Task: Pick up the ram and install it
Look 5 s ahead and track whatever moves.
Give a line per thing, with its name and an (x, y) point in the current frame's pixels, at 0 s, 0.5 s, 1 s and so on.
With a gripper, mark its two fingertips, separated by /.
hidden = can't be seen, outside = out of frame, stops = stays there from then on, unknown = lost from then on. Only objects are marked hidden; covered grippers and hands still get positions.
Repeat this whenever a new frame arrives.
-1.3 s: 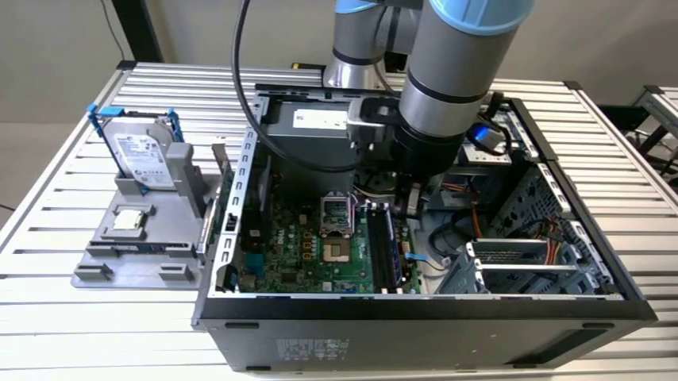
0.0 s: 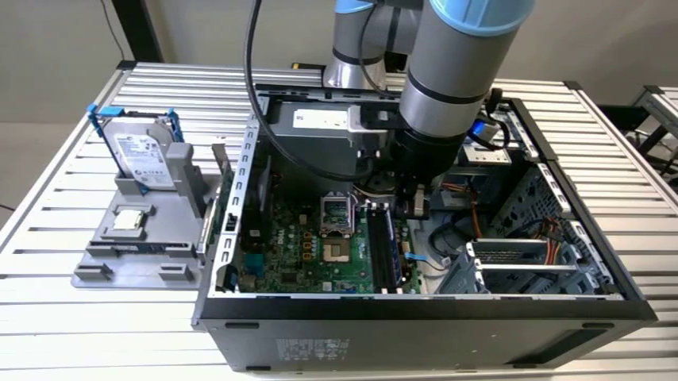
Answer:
gripper: (398, 216)/(398, 216) (399, 216)/(399, 216) (398, 219)/(398, 219) (397, 221)/(397, 221) (397, 222)/(397, 222) (397, 225)/(397, 225) (396, 226)/(396, 226) (396, 228)/(396, 228) (395, 232)/(395, 232) stops

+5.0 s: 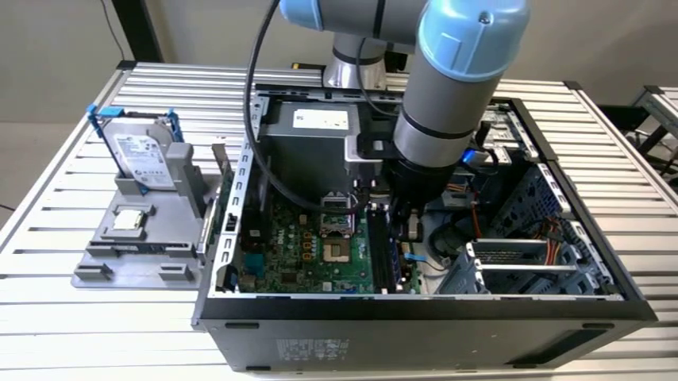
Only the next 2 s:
gripper: (394, 235)/(394, 235) (397, 227)/(397, 227) (400, 218)/(400, 218) (404, 208)/(404, 208) (408, 197)/(408, 197)

